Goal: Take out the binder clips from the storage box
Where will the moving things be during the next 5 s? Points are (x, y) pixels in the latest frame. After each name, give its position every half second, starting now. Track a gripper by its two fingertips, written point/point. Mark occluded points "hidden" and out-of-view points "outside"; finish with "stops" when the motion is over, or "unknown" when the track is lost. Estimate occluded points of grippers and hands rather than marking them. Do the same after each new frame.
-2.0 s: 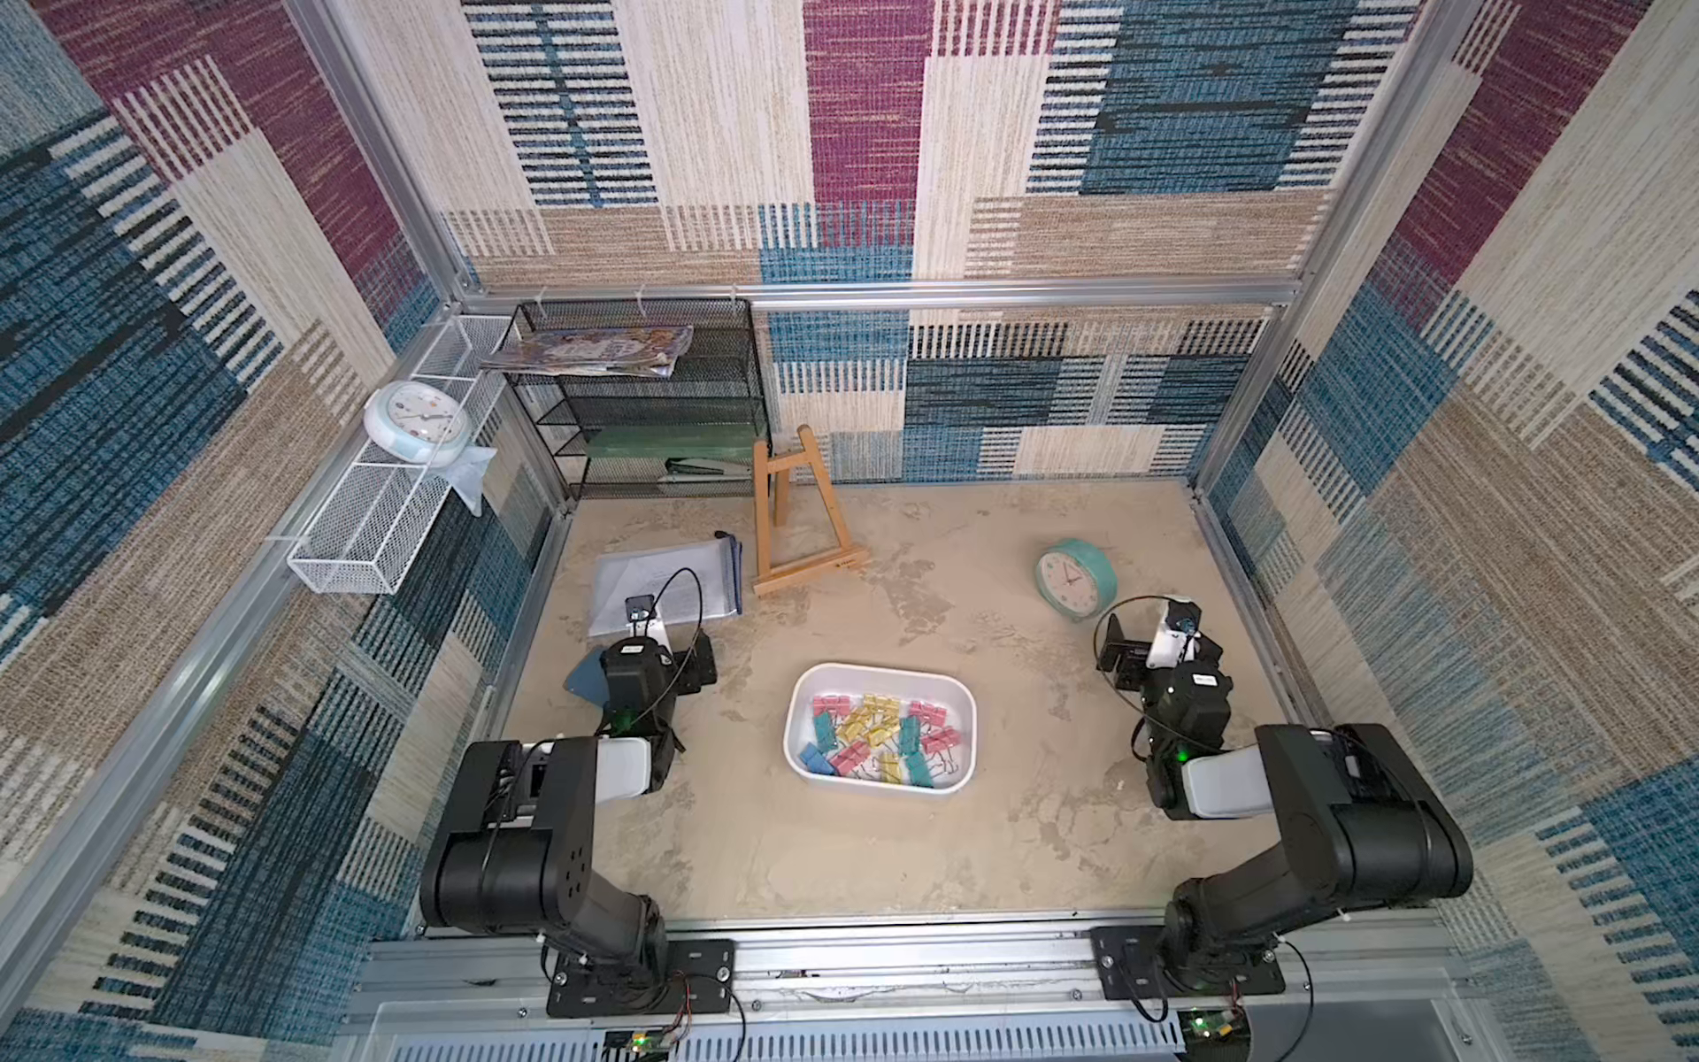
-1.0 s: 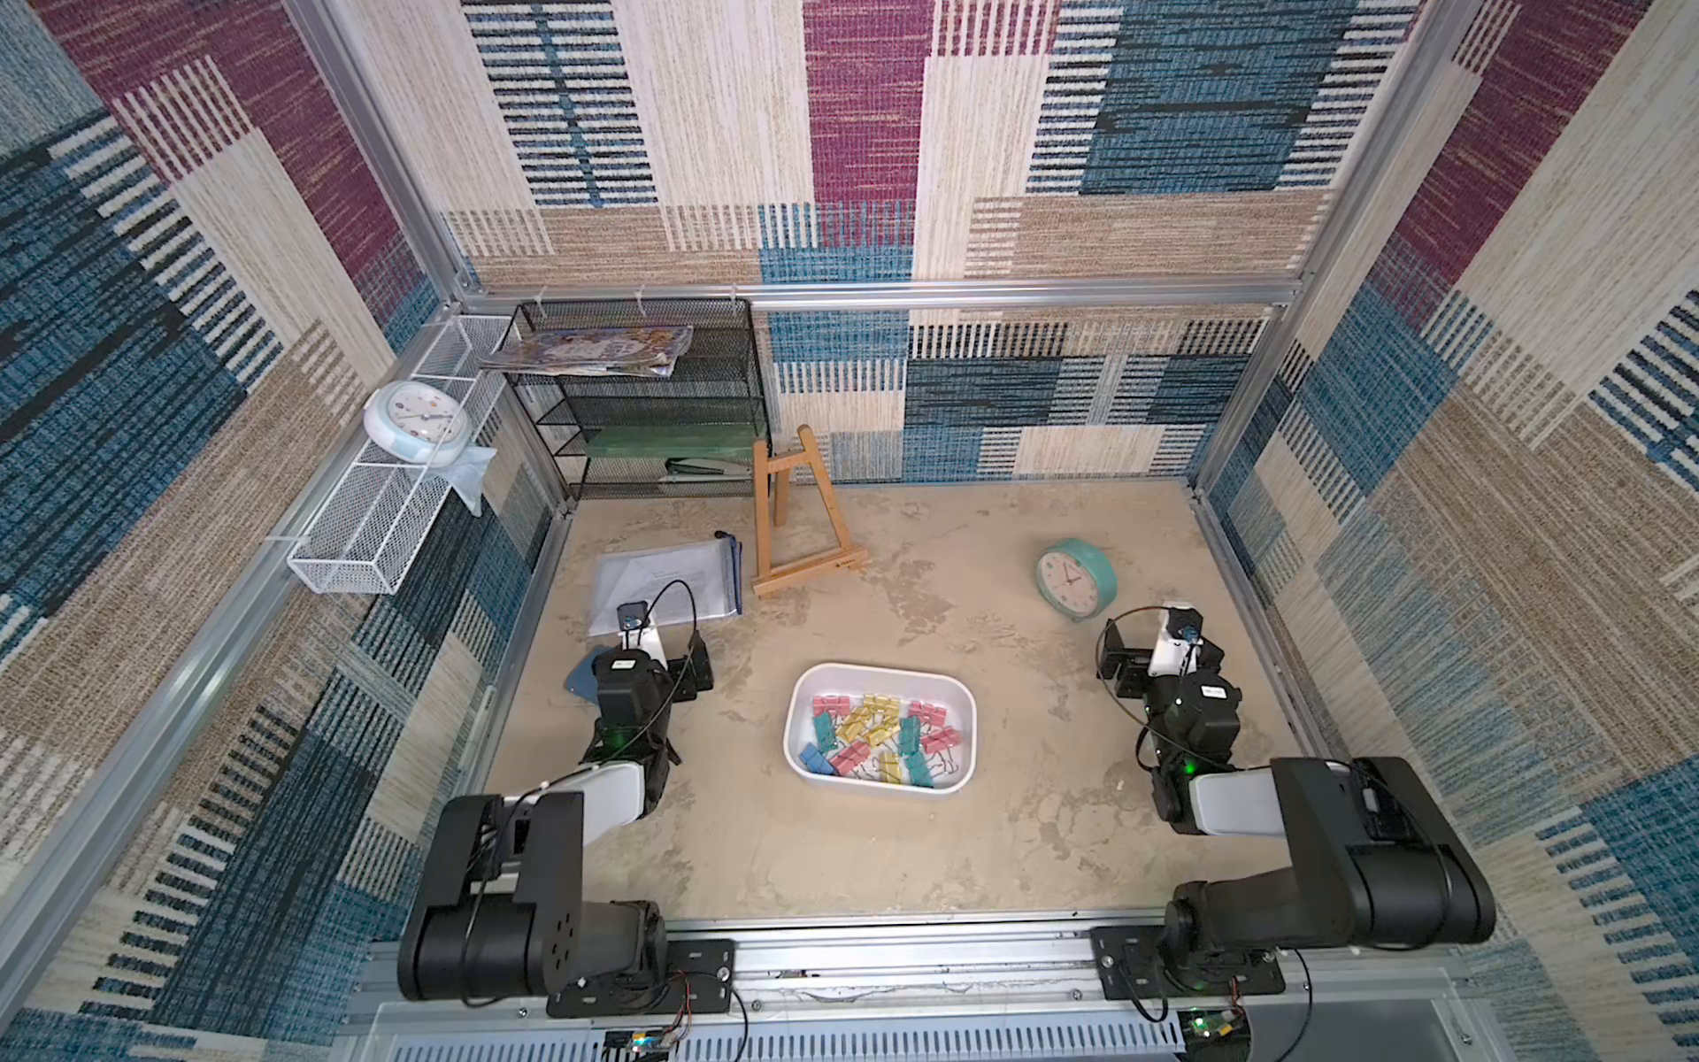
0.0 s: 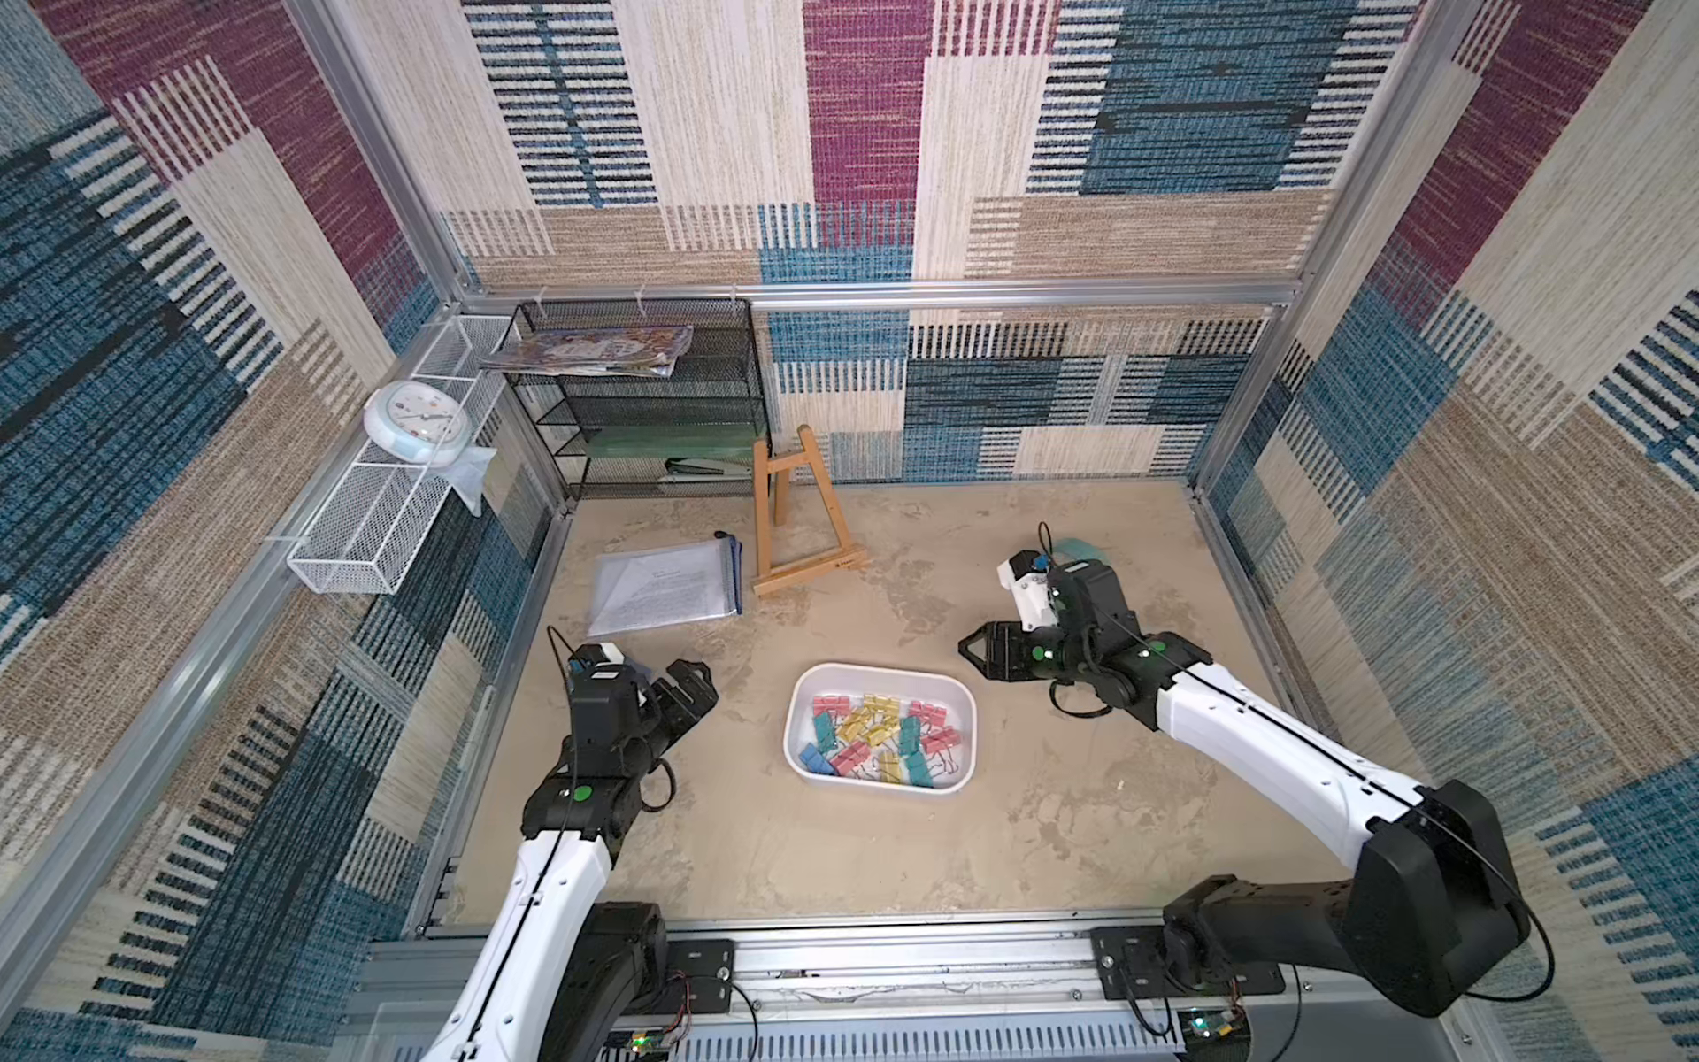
robot's left gripper: (658, 713)/(707, 668) (731, 731)/(790, 706) (746, 731)/(808, 713) (749, 726)/(812, 709) (750, 728)/(813, 711) (750, 730)/(813, 712) (753, 726)/(817, 710) (806, 723)/(869, 726) (816, 736)/(875, 746) stops
robot's right gripper: (960, 646)/(990, 646) (913, 703)/(936, 699) (921, 722)/(938, 721) (916, 729)/(928, 729) (916, 722)/(918, 722) (916, 724)/(931, 724) (940, 739)/(955, 734) (938, 745)/(953, 732) (939, 734)/(946, 726) stops

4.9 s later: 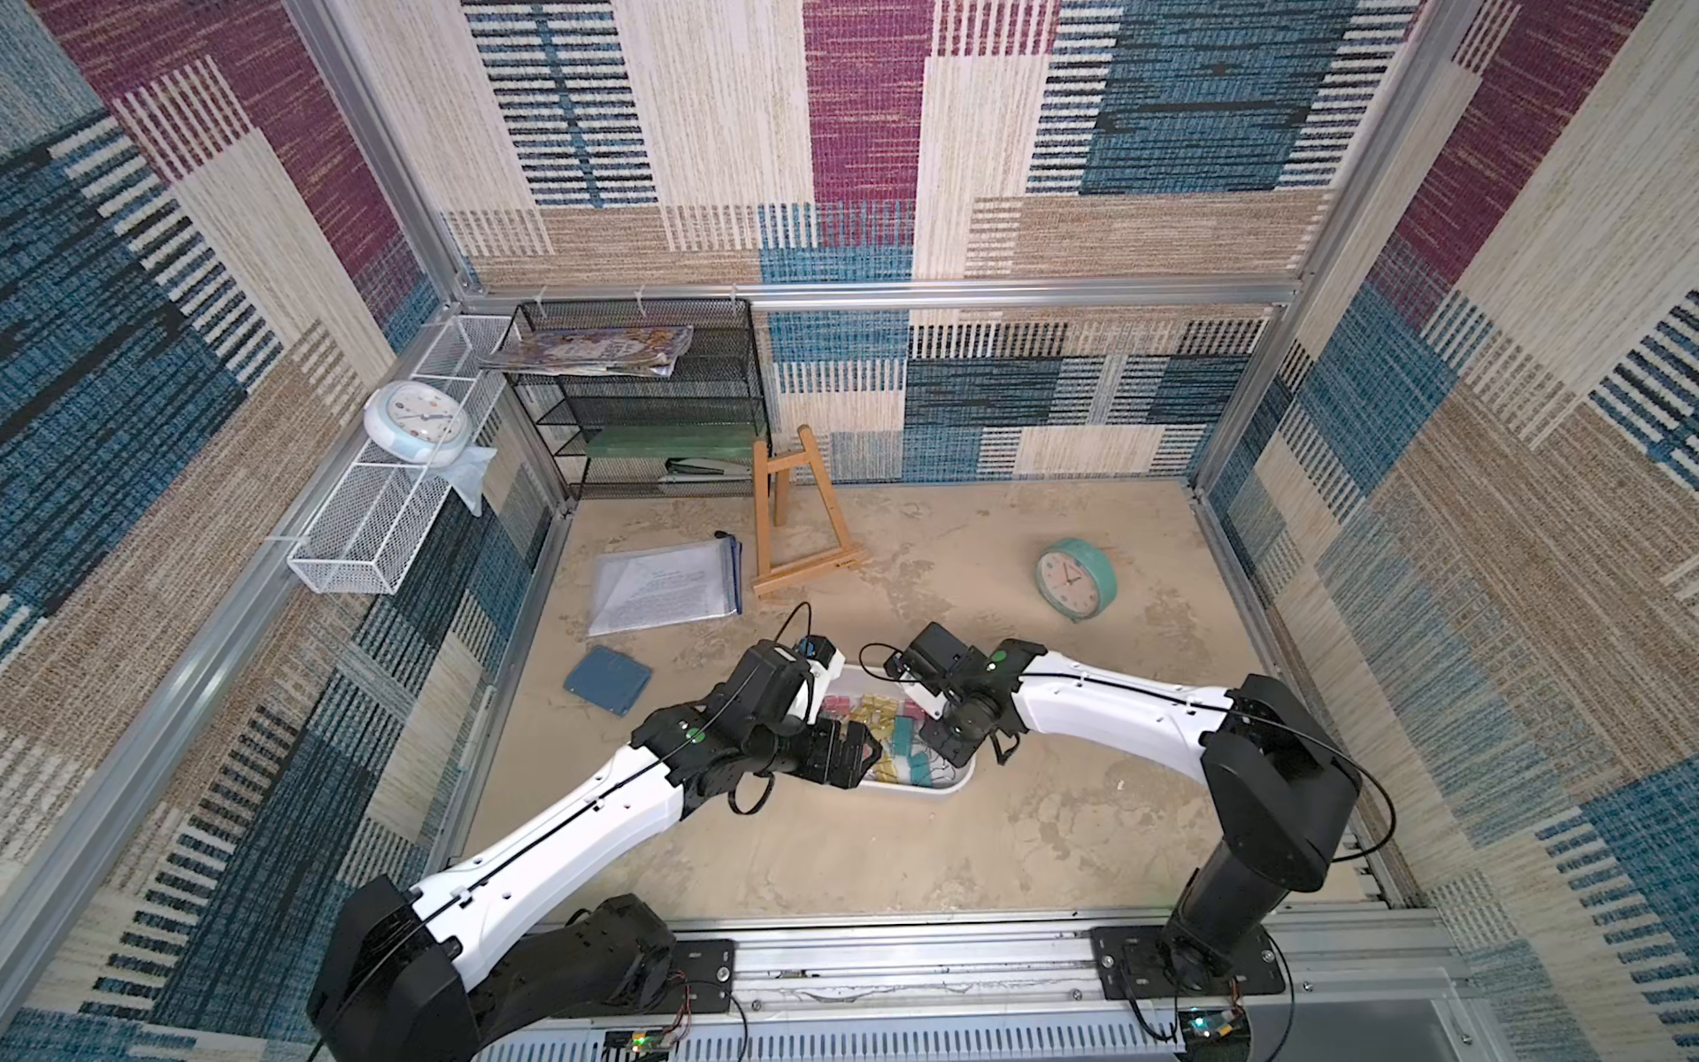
robot's left gripper: (821, 738)/(880, 753) (823, 735)/(883, 751) (823, 736)/(883, 751) (828, 736)/(888, 751) (871, 720)/(930, 739) (884, 717)/(944, 740) (888, 717)/(948, 741) (885, 725)/(945, 746) (857, 722)/(919, 735) stops
robot's right gripper: (948, 733)/(951, 731) (948, 733)/(950, 731) (954, 735)/(955, 733) (956, 724)/(957, 722) (1027, 681)/(1029, 680) (1048, 698)/(1051, 696) (1040, 692)/(1049, 686) (996, 675)/(1012, 670) (922, 712)/(941, 710) (916, 713)/(935, 712) (920, 720)/(928, 720)

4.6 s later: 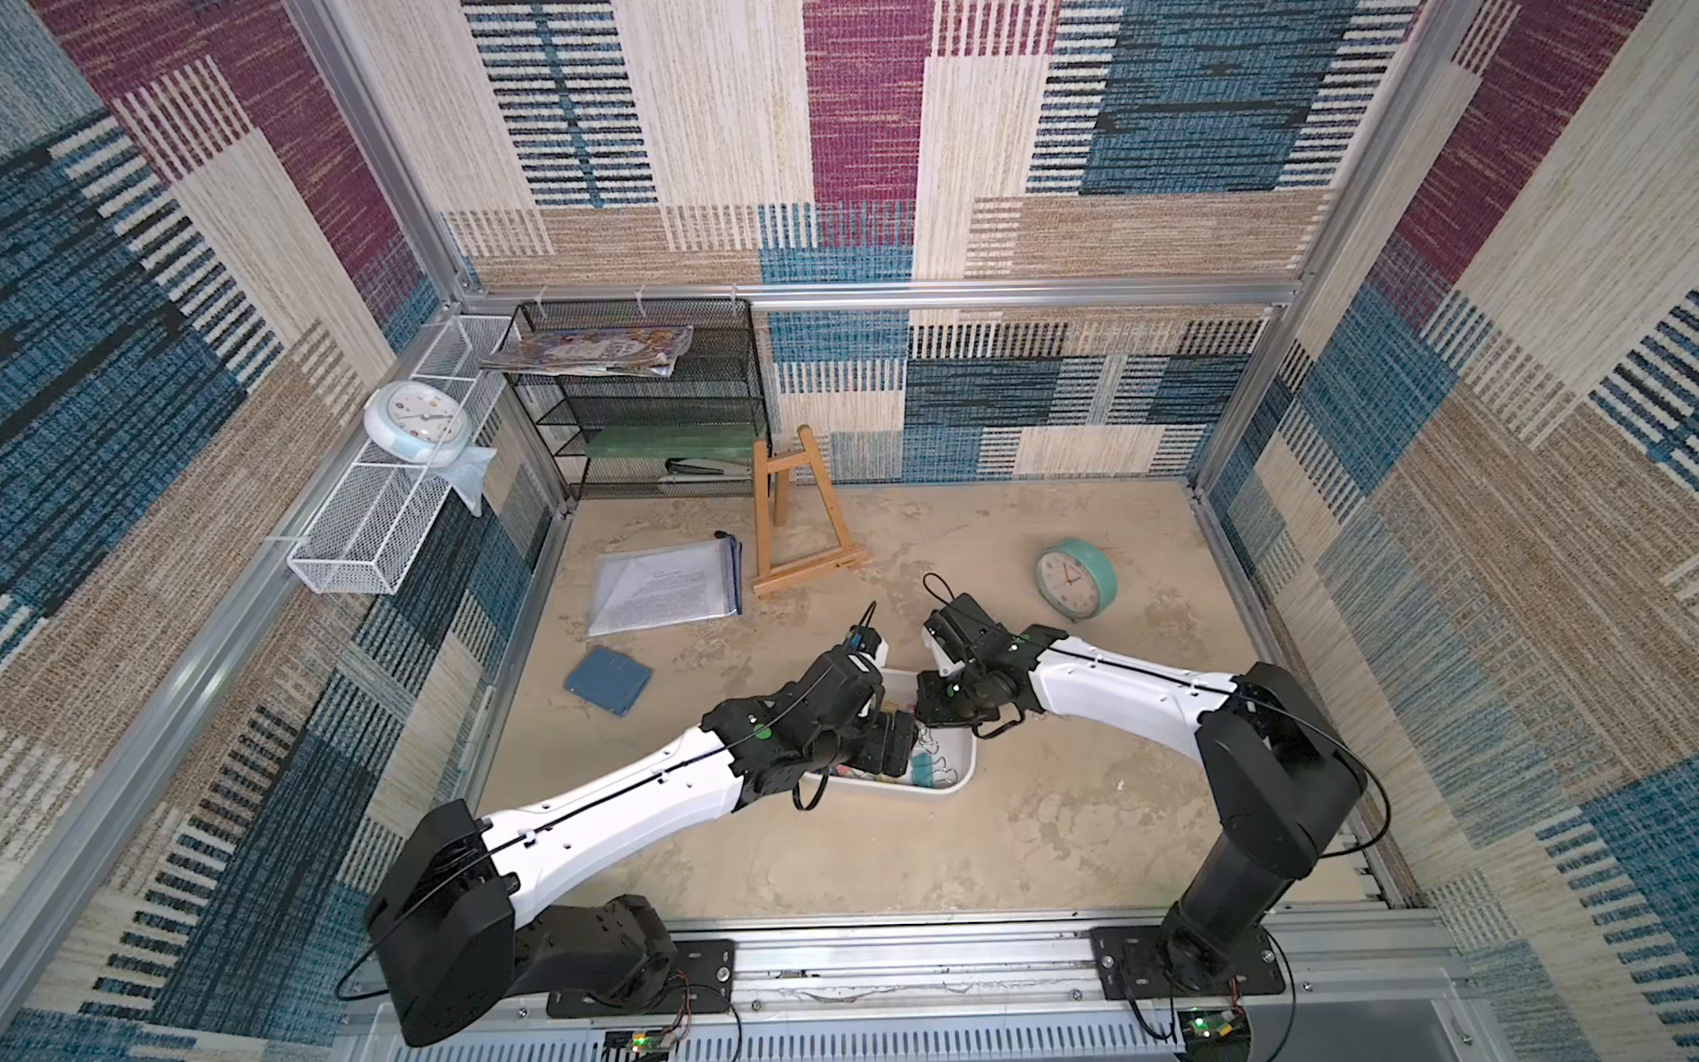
pink binder clip: hidden hidden hidden (965, 686) (1066, 695) (1061, 731) stops
robot's left gripper: (855, 719)/(917, 735) (855, 715)/(917, 734) (854, 715)/(916, 734) (878, 711)/(940, 730) (947, 717)/(1010, 745) (955, 719)/(1016, 748) (944, 725)/(998, 753) (924, 750)/(960, 771) (916, 742)/(941, 756) (913, 738)/(932, 748) (914, 741)/(926, 747)
robot's right gripper: (917, 715)/(933, 714) (920, 718)/(927, 719) (925, 711)/(927, 711) (966, 677)/(968, 678) (1065, 726)/(1067, 728) (1061, 745)/(1063, 746) (1063, 730)/(1075, 744) (1063, 662)/(1084, 677) (1006, 657)/(1028, 665) (984, 694)/(1004, 702) (978, 701)/(998, 709)

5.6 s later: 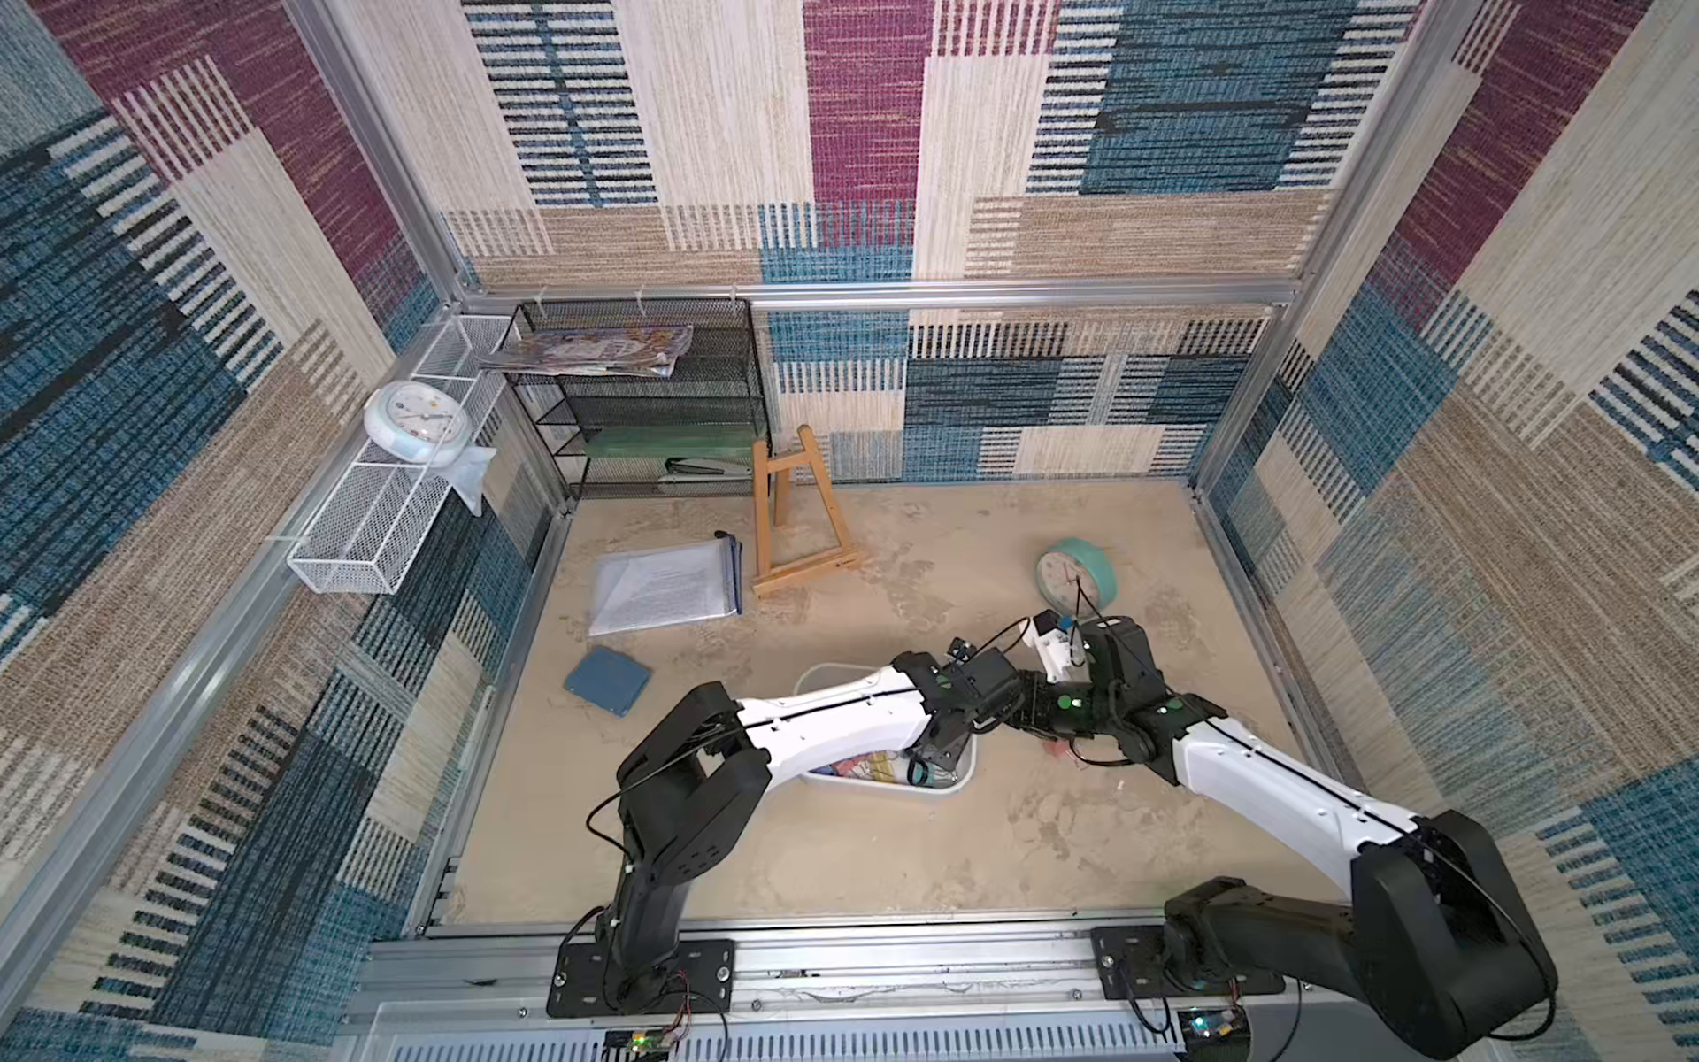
robot's left gripper: (917, 732)/(920, 734) (918, 713)/(921, 715) (883, 685)/(887, 686) (721, 738)/(724, 738) (705, 777)/(709, 776) (705, 768)/(708, 767) (718, 734)/(744, 730) (813, 719)/(842, 718) (883, 724)/(907, 729) (878, 726)/(901, 734) (883, 723)/(891, 726)
robot's right gripper: (972, 699)/(991, 707) (959, 706)/(977, 712) (931, 693)/(948, 694) (865, 682)/(882, 678) (831, 701)/(849, 696) (835, 705)/(853, 700) (856, 683)/(877, 677) (896, 690)/(924, 686) (955, 688)/(989, 692) (956, 691)/(989, 696) (944, 700)/(974, 704)

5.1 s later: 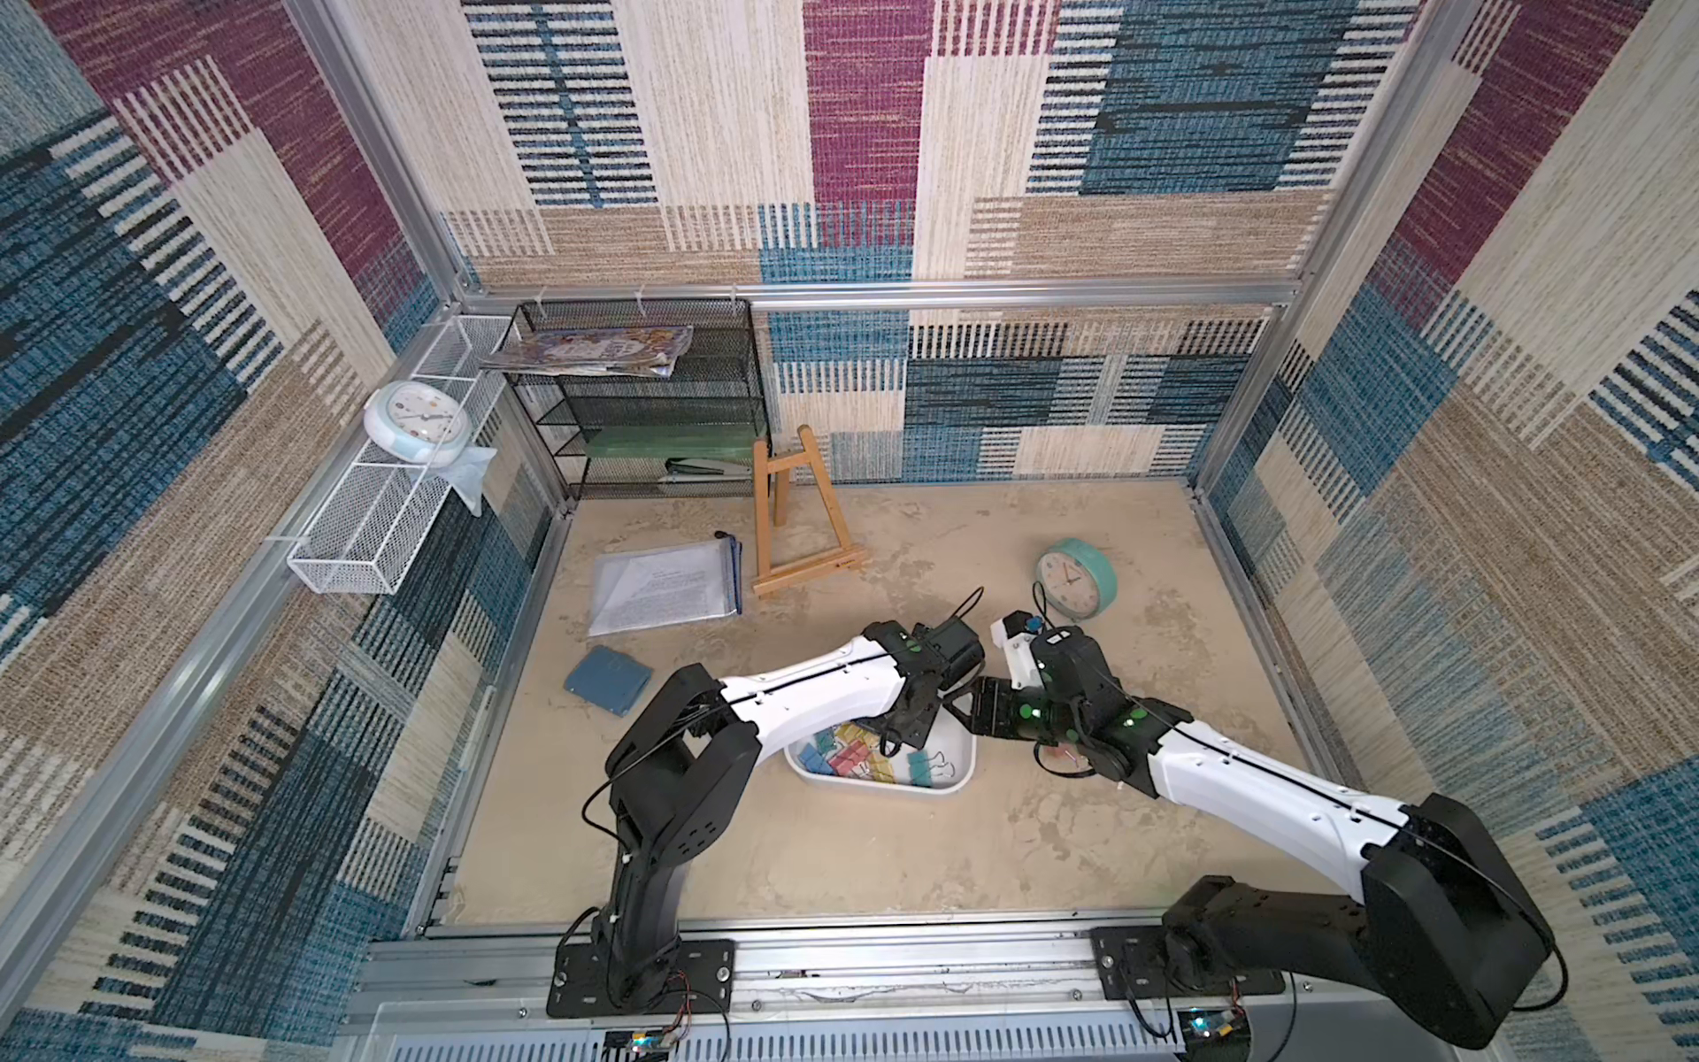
robot's left gripper: (882, 722)/(889, 725) (882, 721)/(885, 723) (887, 717)/(891, 719) (869, 691)/(873, 692) (756, 684)/(759, 683) (720, 707)/(724, 706) (719, 712)/(723, 711) (704, 718)/(721, 716) (698, 699)/(731, 692) (780, 706)/(812, 699) (775, 714)/(806, 704)
robot's right gripper: (944, 701)/(974, 704) (944, 701)/(974, 704) (943, 698)/(973, 701) (921, 677)/(947, 677) (864, 666)/(887, 663) (821, 678)/(844, 672) (829, 690)/(855, 685) (836, 688)/(863, 683) (858, 687)/(883, 684) (866, 695)/(886, 686) (866, 705)/(881, 695)

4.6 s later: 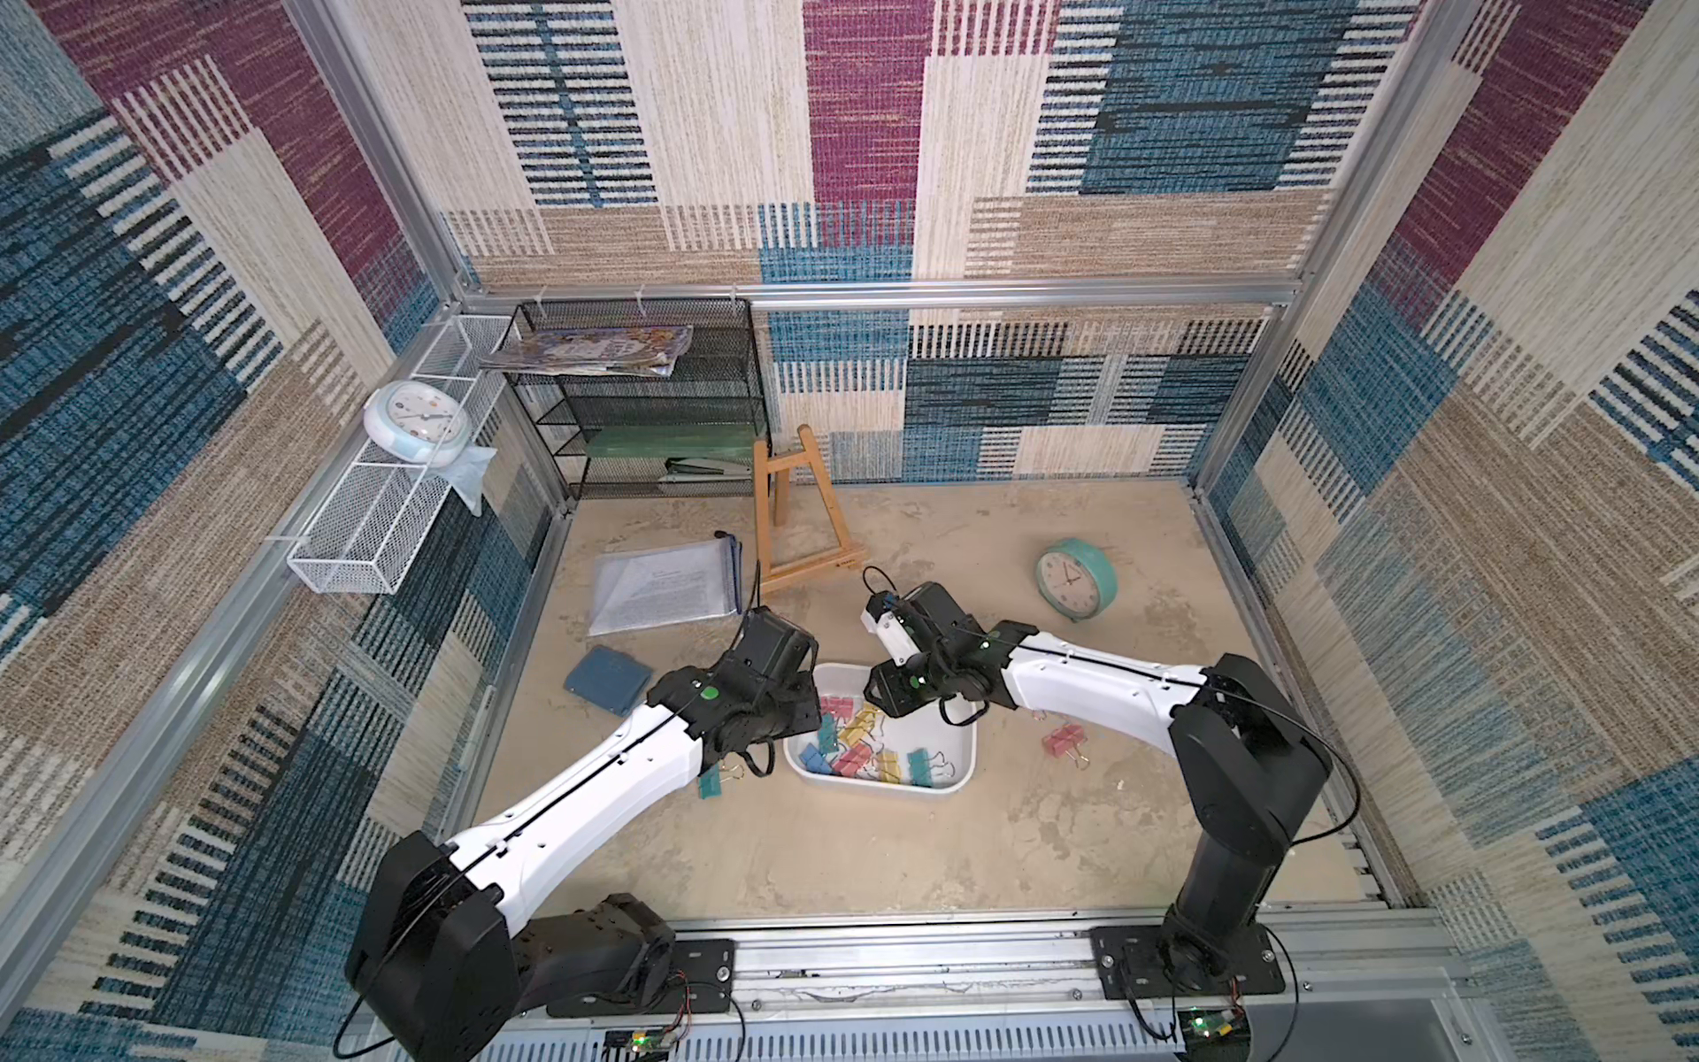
robot's left gripper: (784, 710)/(815, 702) (774, 713)/(805, 704) (775, 714)/(806, 705) (773, 714)/(804, 704) (773, 714)/(804, 705) (773, 715)/(804, 705) (800, 699)/(832, 691) (879, 694)/(922, 694) (870, 695)/(917, 695) stops
robot's right gripper: (865, 696)/(885, 687) (867, 706)/(883, 695) (870, 715)/(884, 702) (880, 708)/(888, 700) (889, 716)/(900, 703) (900, 711)/(902, 708) (929, 676)/(930, 674) (1008, 640)/(1010, 639) (992, 633)/(993, 632) (986, 637)/(996, 632) (963, 643)/(980, 638)

